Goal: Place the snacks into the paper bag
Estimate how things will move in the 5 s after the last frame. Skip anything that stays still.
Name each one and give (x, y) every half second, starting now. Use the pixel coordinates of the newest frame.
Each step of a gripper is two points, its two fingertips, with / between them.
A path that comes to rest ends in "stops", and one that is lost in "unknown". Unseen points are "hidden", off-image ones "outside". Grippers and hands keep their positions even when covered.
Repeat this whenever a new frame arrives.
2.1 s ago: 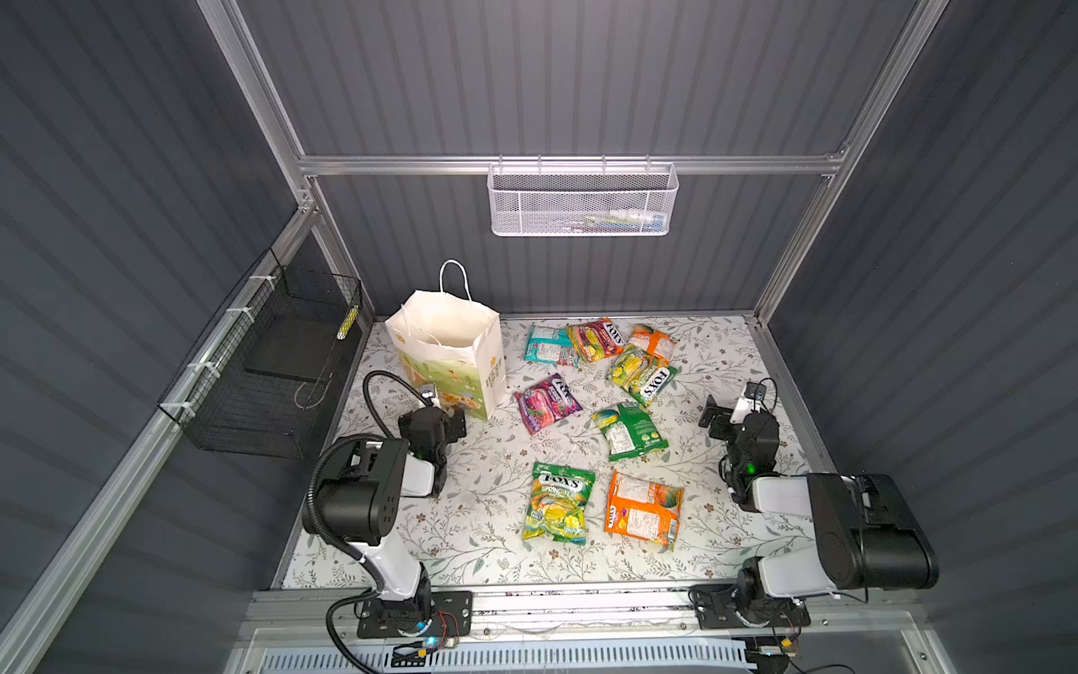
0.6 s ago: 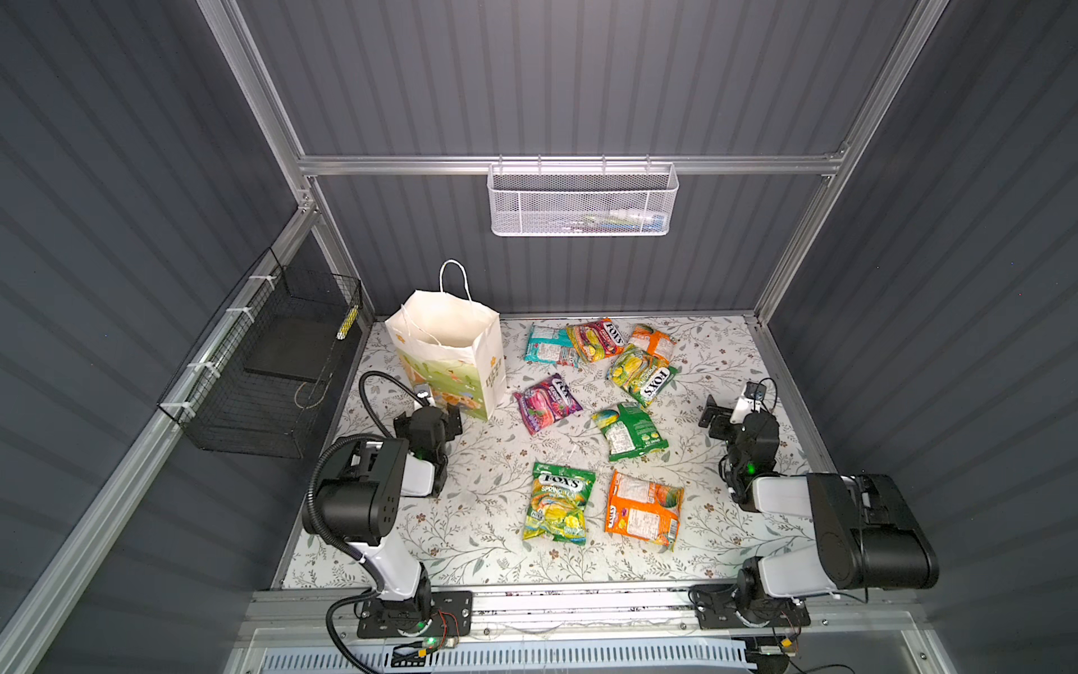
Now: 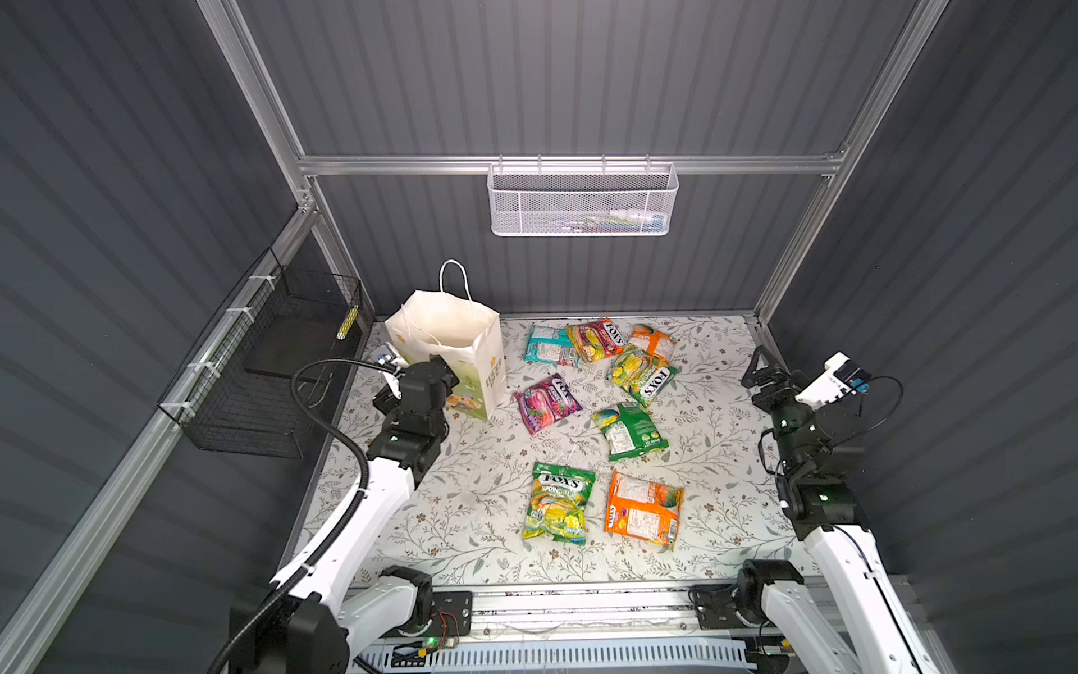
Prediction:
white paper bag: (450, 350) (450, 350) (450, 350) (473, 345) (482, 347) (482, 361) (482, 375) (484, 380) stops
yellow-green Fox's candy packet: (642, 374) (642, 374) (642, 374) (642, 374) (642, 374) (641, 374) (640, 374) (640, 375) (642, 353) (606, 338) (546, 340)
robot's left gripper: (393, 384)/(432, 357) (440, 365)/(473, 333) (444, 355)/(462, 330) (448, 344)/(449, 342) (447, 345)/(447, 345) (458, 380)/(458, 380) stops
robot's right gripper: (761, 349)/(794, 369) (718, 367)/(739, 387) (694, 379)/(717, 392) (690, 383)/(714, 396) (683, 389)/(710, 408) (667, 387)/(692, 410) (651, 357)/(671, 375) (656, 367)/(659, 370) (669, 340)/(671, 343) (633, 306)/(635, 308) (543, 293)/(546, 293)

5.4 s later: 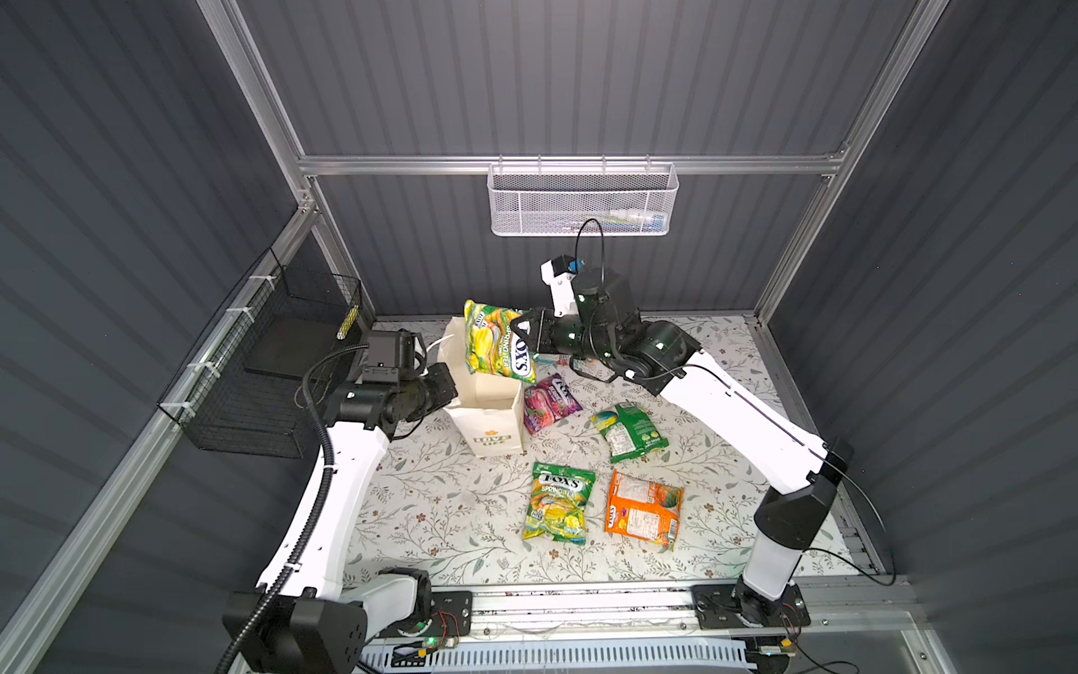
yellow-green Fox's candy packet: (499, 342) (496, 350) (484, 364) (488, 396) (467, 403) stops
orange snack packet: hidden (649, 347) (649, 347) (649, 347) (649, 347) (649, 347) (648, 347) (647, 347) (643, 347) (650, 354) (611, 341)
robot's right gripper: (513, 323)/(517, 324) (503, 327)/(508, 327) (484, 345)/(489, 345) (472, 347)/(487, 349) (510, 305)/(545, 303) (664, 340)/(693, 360) (661, 347)/(683, 368) (654, 347)/(670, 362) (657, 355)/(660, 358) (662, 358)/(664, 360) (672, 335)/(673, 336)

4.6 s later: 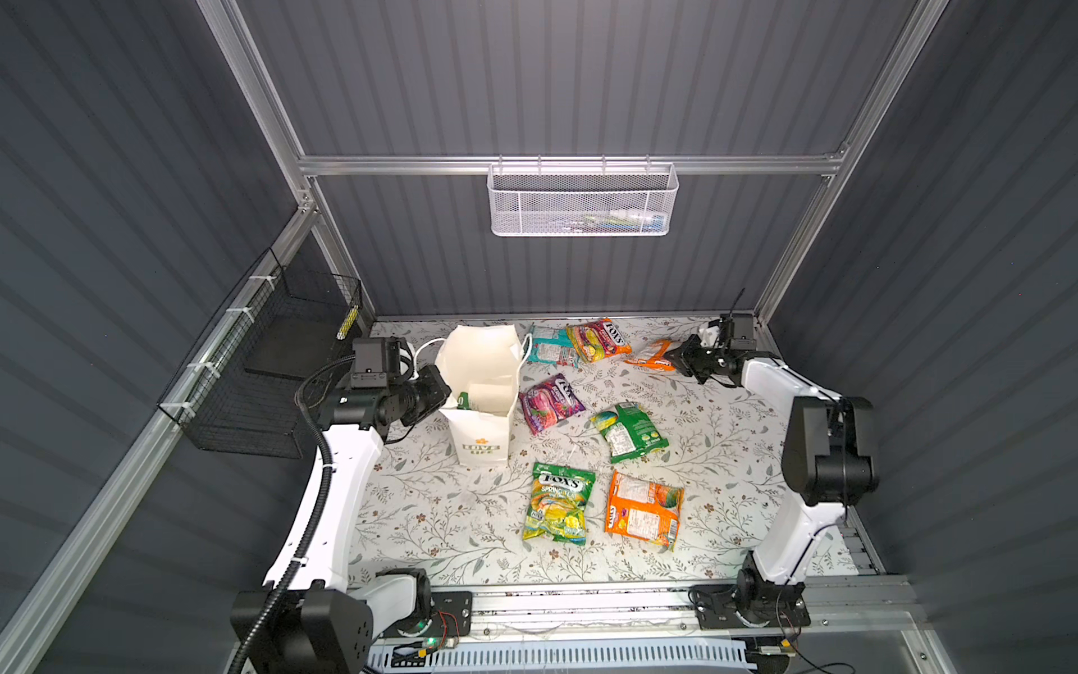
white paper bag: (480, 394) (481, 396) (482, 397) (478, 402) (476, 408) (471, 409) (470, 409) (471, 405) (458, 413) stops
yellow-green Fox's candy packet: (467, 403) (467, 404) (468, 406) (469, 421) (473, 426) (475, 429) (461, 428) (454, 428) (446, 438) stops
orange snack packet: (652, 356) (601, 337) (549, 319) (489, 363) (475, 381) (469, 398) (475, 416) (479, 416) (468, 426) stops
robot's left gripper: (449, 387)/(449, 387) (451, 386)/(451, 386) (452, 389)/(452, 389) (448, 405)/(448, 405) (447, 407)/(447, 407) (445, 412)/(445, 412) (443, 412)/(443, 412) (445, 412)/(445, 412) (430, 432)/(430, 431) stops
robot's right gripper: (666, 353)/(667, 355) (661, 331)/(663, 332) (578, 323)/(579, 322) (493, 367)/(495, 366) (479, 384)/(482, 383) (470, 399)/(473, 398) (462, 399)/(476, 393) (520, 373)/(552, 356) (597, 366)/(635, 368) (578, 345)/(613, 344) (581, 344)/(613, 338)

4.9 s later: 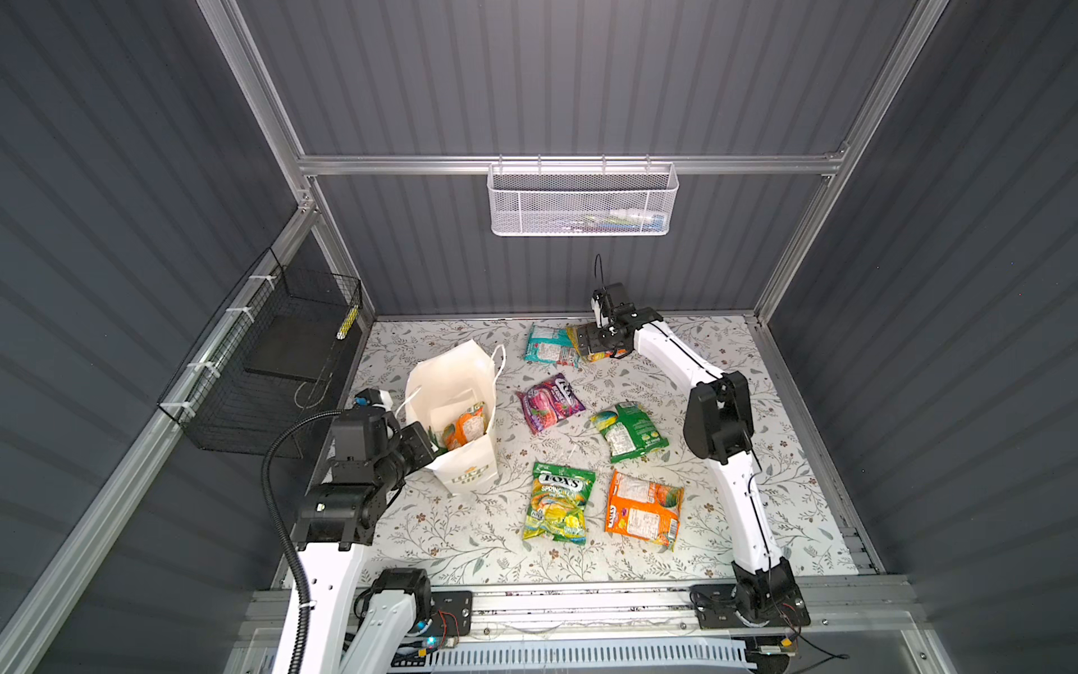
pink-orange Fox's candy packet: (596, 339) (596, 339) (596, 339) (598, 340) (598, 340) (594, 340) (588, 340) (588, 340) (588, 341) (590, 334) (594, 316)
robot's right gripper: (580, 342)/(613, 337) (579, 349)/(603, 341) (571, 354)/(588, 345) (582, 314)/(613, 317) (614, 321)/(636, 338) (602, 332)/(617, 348) (584, 349)/(601, 361) (602, 341)/(615, 356) (602, 348)/(604, 351) (609, 339)/(609, 339) (617, 309)/(617, 309)

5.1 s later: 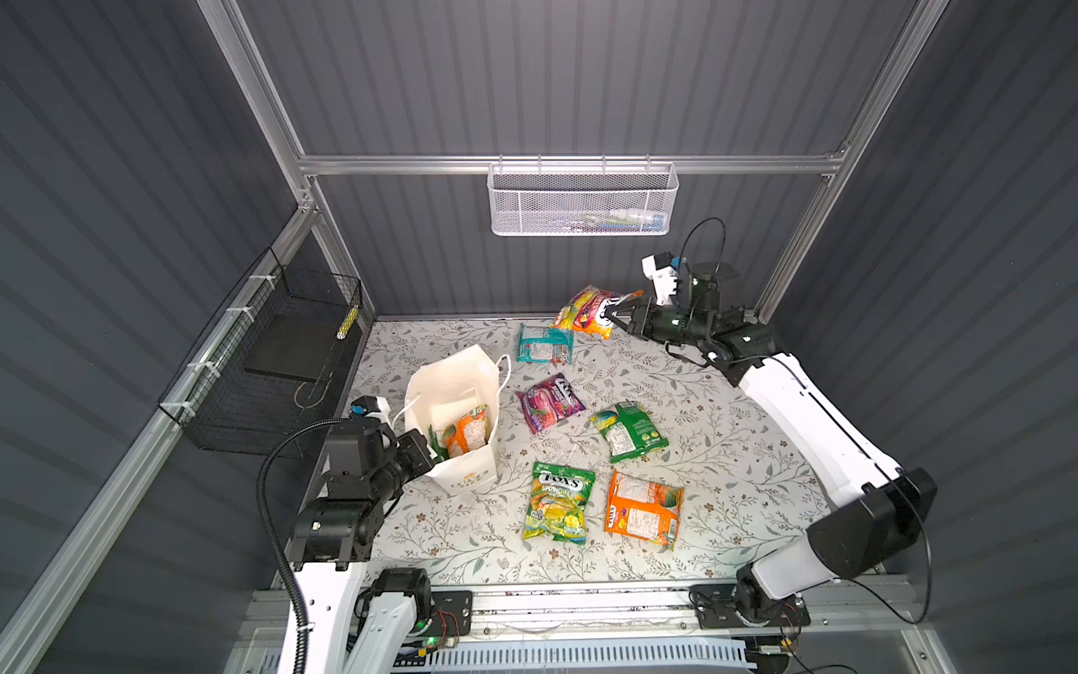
white paper bag: (455, 416) (455, 416) (455, 418) (454, 418) (454, 418) (453, 417) (455, 416) (469, 417) (478, 422) stops
orange snack packet: (468, 431) (468, 431) (468, 433) (469, 433) (469, 432) (470, 431) (472, 429) (490, 426) (501, 431) stops
pink-orange Fox's candy packet: (595, 312) (515, 357) (468, 394) (458, 414) (454, 427) (451, 434) (454, 432) (472, 427) (484, 431) stops
robot's left gripper: (424, 437)/(425, 437) (424, 437)/(424, 437) (424, 437)/(424, 437) (424, 438)/(424, 438) (425, 438)/(425, 437) (424, 438)/(424, 438) (424, 438)/(424, 438) (435, 425)/(435, 424) (425, 432)/(446, 420) (404, 424)/(443, 403) (421, 400)/(428, 395)
robot's right gripper: (605, 313)/(605, 313) (533, 369)/(533, 369) (471, 400)/(471, 400) (467, 411)/(467, 410) (458, 416)/(465, 408) (488, 374)/(511, 358) (491, 370)/(509, 362) (504, 376)/(504, 376) (510, 391)/(510, 391) stops

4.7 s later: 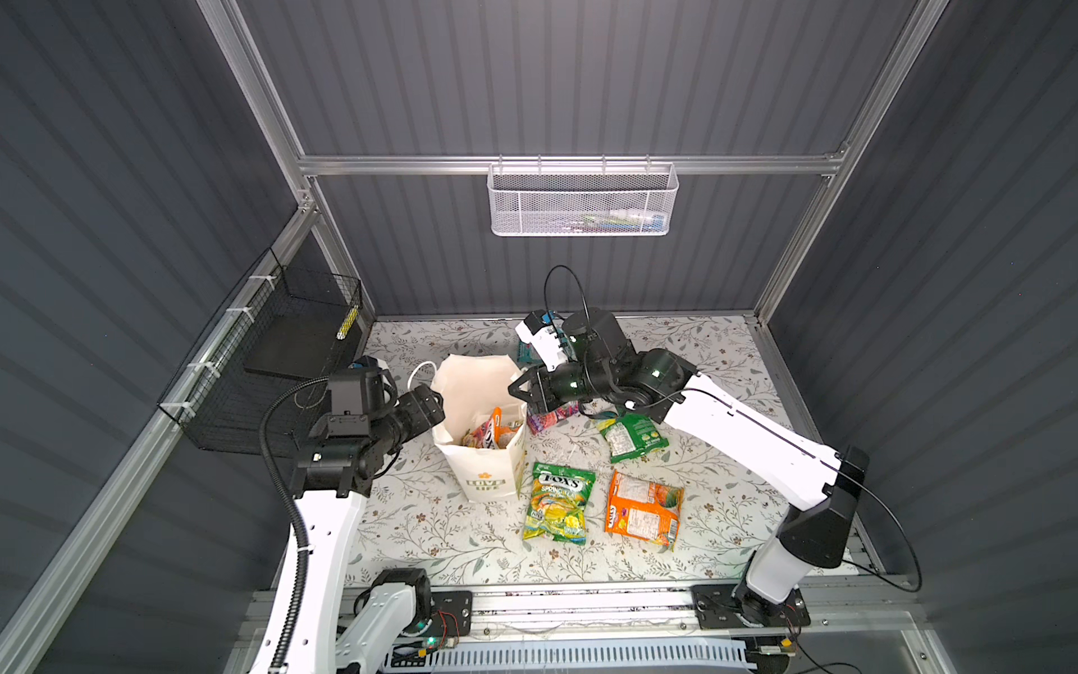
robot's left gripper: (407, 415)/(441, 396) (426, 396)/(426, 396) (418, 409)/(419, 409) stops
robot's right gripper: (509, 389)/(509, 389) (505, 388)/(524, 377) (616, 325)/(648, 325) (584, 336)/(611, 342) (560, 350)/(582, 347) (555, 354)/(573, 353) (621, 367)/(651, 374) (640, 423)/(666, 436) (638, 428)/(656, 439) (640, 416)/(641, 416) (627, 431)/(648, 442)

